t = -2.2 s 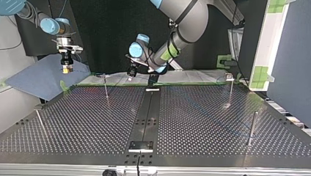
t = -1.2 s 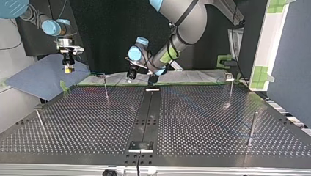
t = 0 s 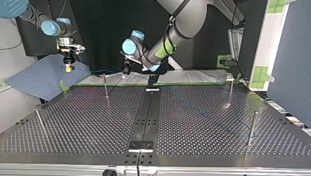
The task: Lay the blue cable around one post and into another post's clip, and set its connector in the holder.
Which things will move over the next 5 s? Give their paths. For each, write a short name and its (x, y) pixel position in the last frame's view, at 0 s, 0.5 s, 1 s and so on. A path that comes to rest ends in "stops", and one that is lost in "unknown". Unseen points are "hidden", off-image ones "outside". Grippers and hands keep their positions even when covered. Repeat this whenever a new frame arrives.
robot's left gripper: (124, 78) (124, 78) (126, 77) (127, 79) (129, 79) (130, 81) (131, 81) (133, 82) (133, 81) (134, 83) (134, 84)
robot's right gripper: (70, 69) (67, 70) (64, 70) (62, 71) (63, 72) (62, 73) (62, 74) stops

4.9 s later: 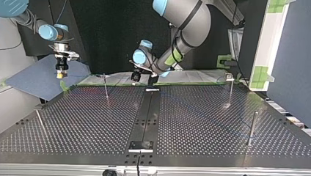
robot's left gripper: (134, 84) (134, 86) (135, 88) (135, 87) (135, 90) (136, 88) (130, 84) (125, 79) (124, 78) (116, 75) (106, 68)
robot's right gripper: (62, 75) (61, 77) (62, 77) (62, 80) (59, 82) (59, 82) (61, 83) (63, 82) stops

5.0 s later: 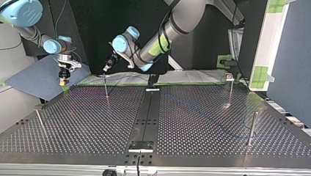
robot's left gripper: (106, 68) (110, 69) (115, 70) (121, 71) (128, 75) (127, 75) (114, 68) (107, 65) (108, 66) stops

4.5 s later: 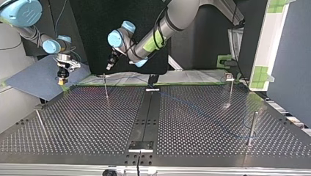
robot's left gripper: (110, 67) (111, 66) (115, 64) (116, 65) (117, 65) (119, 67) (125, 70) (129, 71) (131, 67) (135, 65) (140, 64)

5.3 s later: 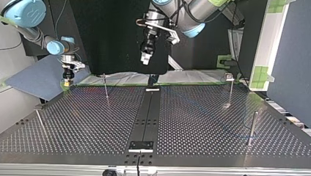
blue cable: (178, 95) (178, 95) (178, 95) (178, 95) (178, 95) (178, 95) (177, 95) (177, 96) (176, 99) (173, 102) (172, 103)
robot's left gripper: (144, 62) (153, 56) (160, 49) (167, 41) (175, 33) (178, 34) stops
robot's right gripper: (69, 83) (69, 83) (70, 83) (70, 84) (70, 84) (70, 84) (66, 92) (71, 100) (74, 105) (66, 101) (55, 102)

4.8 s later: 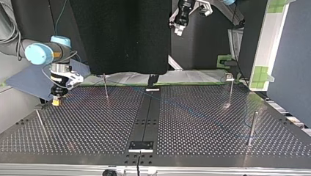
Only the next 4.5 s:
blue cable: (173, 103) (172, 103) (171, 103) (170, 102) (168, 102) (167, 101) stops
robot's left gripper: (178, 33) (179, 33) (180, 33) (180, 33) (181, 34) (182, 35) stops
robot's right gripper: (59, 100) (57, 102) (57, 101) (52, 101) (46, 101) (38, 100) (36, 99) (36, 100) (35, 102) (39, 102)

